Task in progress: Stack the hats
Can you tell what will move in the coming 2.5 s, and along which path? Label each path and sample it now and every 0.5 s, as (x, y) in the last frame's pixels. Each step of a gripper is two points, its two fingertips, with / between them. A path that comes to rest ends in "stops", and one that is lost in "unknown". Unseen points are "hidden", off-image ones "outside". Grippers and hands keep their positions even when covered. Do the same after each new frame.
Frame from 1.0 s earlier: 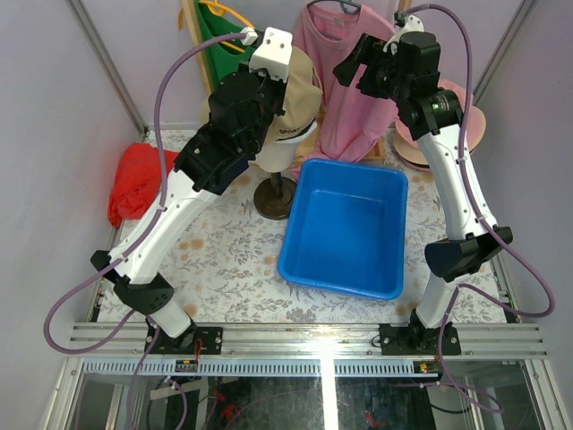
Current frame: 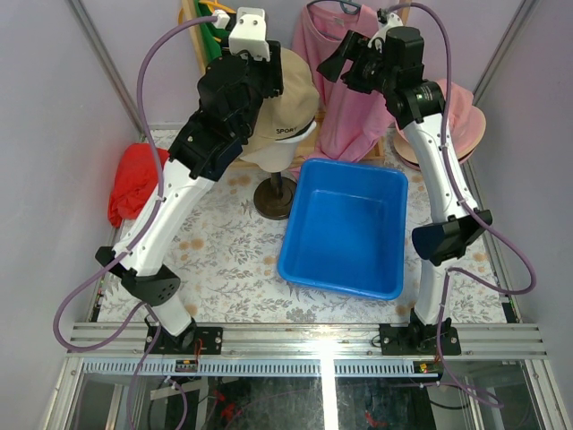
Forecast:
robot's left gripper: (253, 54)/(273, 55) (246, 52)/(266, 51) (233, 54)/(258, 47) (205, 44)/(228, 29) (183, 75)/(205, 60) (166, 151)/(185, 134)
robot's right gripper: (318, 66)/(342, 74) (310, 69)/(333, 77) (309, 70)/(332, 77) (310, 70)/(333, 77) (342, 64)/(370, 70) (375, 142)/(409, 148)

